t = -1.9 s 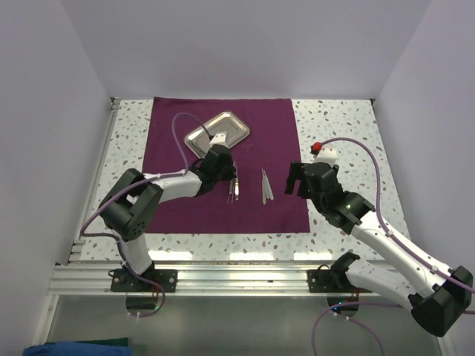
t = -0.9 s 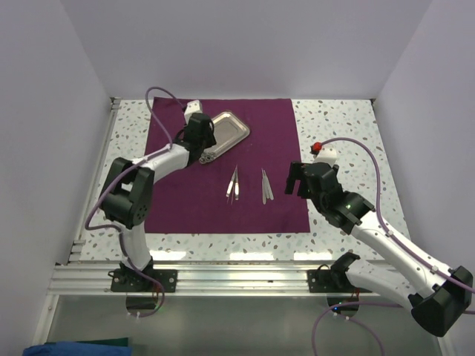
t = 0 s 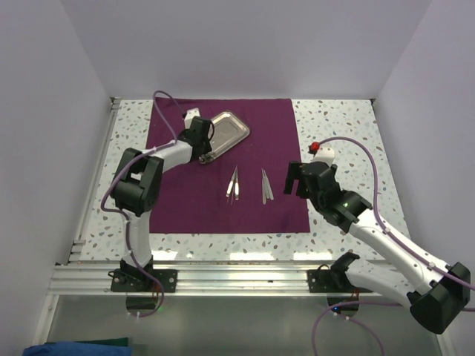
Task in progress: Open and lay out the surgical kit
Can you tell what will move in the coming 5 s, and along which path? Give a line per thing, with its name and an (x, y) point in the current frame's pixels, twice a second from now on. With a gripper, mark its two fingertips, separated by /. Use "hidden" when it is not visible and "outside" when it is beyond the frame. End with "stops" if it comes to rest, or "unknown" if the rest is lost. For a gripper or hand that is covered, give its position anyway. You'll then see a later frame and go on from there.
steel tray: (217, 137) (217, 136) (213, 128) stops
ring-handled steel forceps: (202, 148) (202, 145) (198, 136) (195, 133) (195, 147) (196, 178) (191, 187) stops
steel surgical scissors: (204, 148) (204, 146) (201, 137) (200, 134) (200, 134) (200, 134) hidden hidden (200, 134) stops
slender steel scissors: (218, 150) (218, 148) (215, 139) stops
robot's left gripper: (197, 149)/(205, 147) (198, 144)/(198, 144) (198, 130)/(198, 130) (198, 121)/(198, 121) (195, 147)/(195, 147) (198, 180)/(198, 180) (190, 184)/(196, 183) (196, 142)/(208, 140) (187, 136)/(196, 134) (193, 132)/(201, 130) (196, 127)/(201, 126)

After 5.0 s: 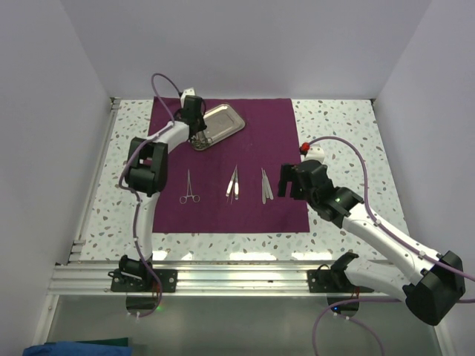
robot's left gripper: (196, 127)/(201, 126) (201, 125)/(201, 125) (199, 128)/(203, 127) (196, 131)/(206, 129) (200, 134)/(208, 134) (211, 133)/(211, 133) (207, 135)/(207, 135) (198, 127)/(198, 127) (198, 131)/(211, 135) (210, 128)/(221, 134) (215, 121)/(225, 128)

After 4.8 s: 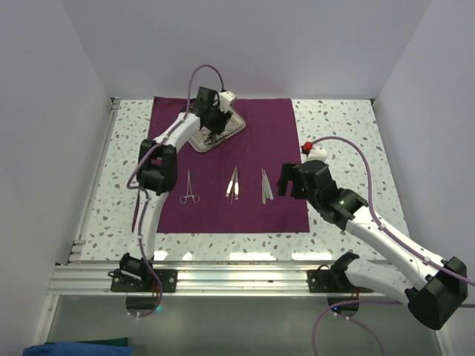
robot's left gripper: (214, 124)/(223, 131) (213, 121)/(222, 128) (212, 123)/(221, 130) (214, 131)/(221, 137) (210, 133)/(217, 140) (212, 130)/(219, 136) (207, 131)/(215, 138) (202, 129)/(210, 136) (201, 136)/(208, 143) (209, 124)/(218, 132) (219, 126)/(220, 128)

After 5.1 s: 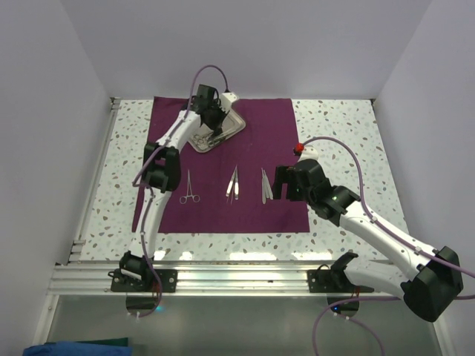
steel surgical scissors: (206, 131) (201, 128) (197, 126) (198, 129) (198, 130) (197, 129) (199, 130) (200, 131) (203, 125) (197, 143) (196, 180)
robot's left gripper: (220, 128)/(221, 128) (215, 129)/(215, 129) (202, 105)/(202, 105) (191, 97)/(199, 101) (200, 120)/(208, 124) (198, 119)/(205, 121) (203, 126)/(209, 128) (206, 128)/(207, 128) (208, 127)/(209, 127) (191, 133)/(191, 133) (186, 167)/(188, 167)

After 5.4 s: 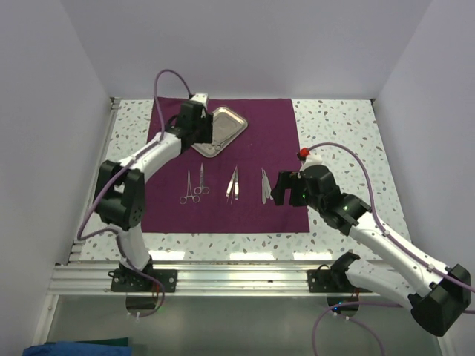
slender steel scissors: (222, 141) (222, 141) (221, 139) (219, 137) (214, 132) (213, 133) (212, 133) (212, 133) (212, 135) (212, 138) (211, 140)
robot's left gripper: (195, 135)/(210, 136) (220, 130)/(229, 136) (219, 134)/(225, 139) (222, 135)/(222, 135) (218, 131)/(218, 131) (207, 107)/(208, 108) (210, 125)/(219, 128) (212, 124)/(218, 127) (216, 127)/(220, 129) (215, 137)/(217, 138) (213, 143)/(214, 144)

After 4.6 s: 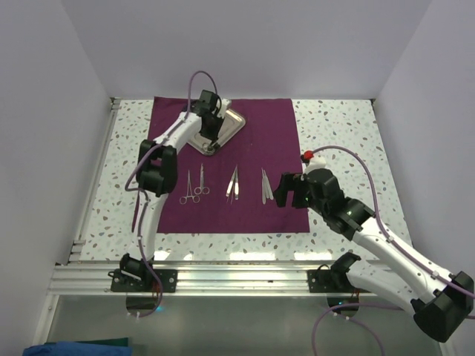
robot's left gripper: (214, 142)/(216, 143) (212, 142)/(213, 142) (209, 131)/(209, 131) (203, 133)/(212, 136) (211, 126)/(220, 128) (218, 128)/(221, 129) (218, 134)/(219, 134) (218, 133)/(218, 133) (213, 111)/(215, 111) (202, 141)/(215, 145) (207, 142)/(217, 146)

